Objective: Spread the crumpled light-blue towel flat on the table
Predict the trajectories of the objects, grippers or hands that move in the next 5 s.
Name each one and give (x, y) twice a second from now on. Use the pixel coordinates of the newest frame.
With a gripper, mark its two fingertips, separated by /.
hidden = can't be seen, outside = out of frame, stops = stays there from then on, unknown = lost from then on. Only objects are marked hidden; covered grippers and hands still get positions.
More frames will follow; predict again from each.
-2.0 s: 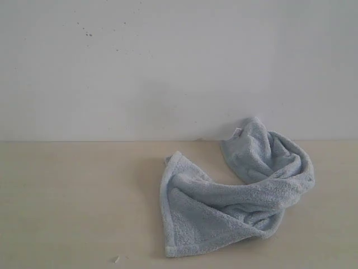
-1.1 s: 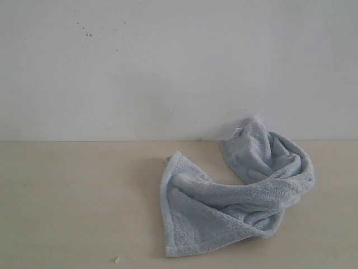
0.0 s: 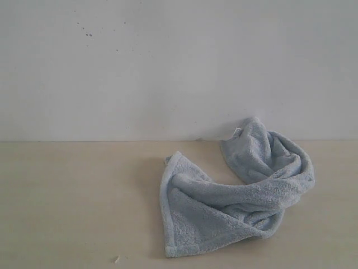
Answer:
robot's left gripper: outside (82, 98)/(84, 98) (94, 191)/(95, 192) (150, 214)/(178, 215) (153, 234)/(182, 245) (180, 238)/(195, 241) (169, 247)/(180, 252) (163, 249)/(174, 254) (152, 245)/(177, 260) (159, 213)/(185, 227) (160, 216)/(190, 223)

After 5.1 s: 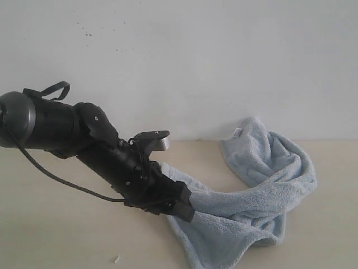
light-blue towel: (241, 198) (241, 198) (240, 199) (240, 200) (201, 197) (161, 194) (176, 207) (174, 201) stops
robot's left gripper: (165, 211)/(195, 218) (157, 184)/(184, 195) (155, 190)/(177, 200) (170, 204)/(172, 205) (136, 126)/(138, 126) (90, 144)/(92, 144) (108, 193)/(110, 193) (126, 161)/(128, 161) (129, 159)/(131, 158) (130, 158)/(131, 158) (131, 161)/(133, 161)
robot's right gripper: outside outside outside outside outside outside outside outside (331, 185)/(331, 185) (268, 158)/(268, 158) (260, 163)/(279, 162)

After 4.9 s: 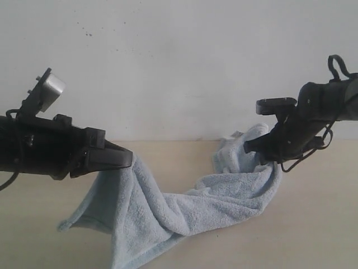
light-blue towel: (175, 201) (189, 211) (217, 229) (246, 247) (249, 248) (251, 250) stops
robot's left gripper: (130, 159)/(132, 158) (139, 175)/(141, 174) (142, 178)/(144, 177) (114, 248)/(115, 249) (94, 260)/outside (71, 228)/(96, 237) (83, 224)/(111, 224) (103, 218)/(129, 210) (107, 217)/(133, 207) (110, 215)/(135, 205) (117, 211)/(141, 198)
robot's right gripper: (259, 162)/(276, 162) (274, 172)/(289, 174) (311, 173)/(311, 173) outside outside outside (334, 186)/outside (316, 190)/(345, 191) (342, 195)/outside (334, 182)/outside (316, 182)/(336, 196)

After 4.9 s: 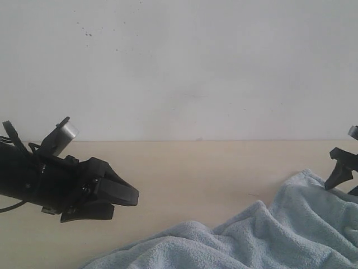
light-blue towel: (252, 250) (255, 245) (259, 240) (261, 241) (261, 244) (261, 244) (261, 244) (261, 244) (260, 244) (260, 244) (250, 241)
robot's left gripper: (116, 213)/(139, 200) (118, 211)/(141, 198) (94, 203)/(115, 196) outside outside outside outside outside outside outside outside
robot's right gripper: (323, 188)/(345, 201) (320, 187)/(321, 188) (330, 141)/(330, 142) (356, 171)/(357, 171) outside outside outside outside outside (356, 169)/(357, 169) (356, 169)/(357, 169)

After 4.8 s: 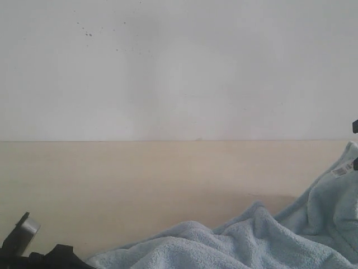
light-blue towel: (260, 243) (234, 237) (208, 230) (188, 226) (192, 231) (195, 226) stops
robot's left gripper: outside (110, 244)/(111, 244) (93, 143)/(94, 144) (16, 188)/(18, 190) outside (29, 171)/(32, 172) (51, 168)/(53, 169) (31, 161)/(66, 166) (56, 152)/(57, 152) (28, 191)/(30, 192) (70, 264)/(71, 266)
robot's right gripper: (356, 169)/(357, 169) (353, 171)/(354, 172) outside outside outside (349, 115)/(350, 115) (321, 126)/(332, 123) (312, 118)/(345, 113) (345, 175)/(345, 175) outside (330, 225)/(330, 225)

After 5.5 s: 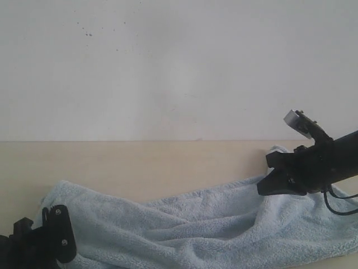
light-blue towel: (197, 227) (197, 227) (196, 228) (196, 228) (196, 228) (196, 228) (196, 228) (196, 228) (197, 227) (199, 224) (201, 220)
robot's right gripper: (256, 191)/(256, 191) (253, 188)/(253, 188) (247, 185)/(247, 185) (251, 185)/(251, 185) (202, 179)/(202, 179) (194, 200)/(195, 200) (202, 193)/(202, 193) (198, 193)/(198, 193) (200, 195)/(200, 195) (202, 184)/(202, 184) (195, 165)/(195, 164)

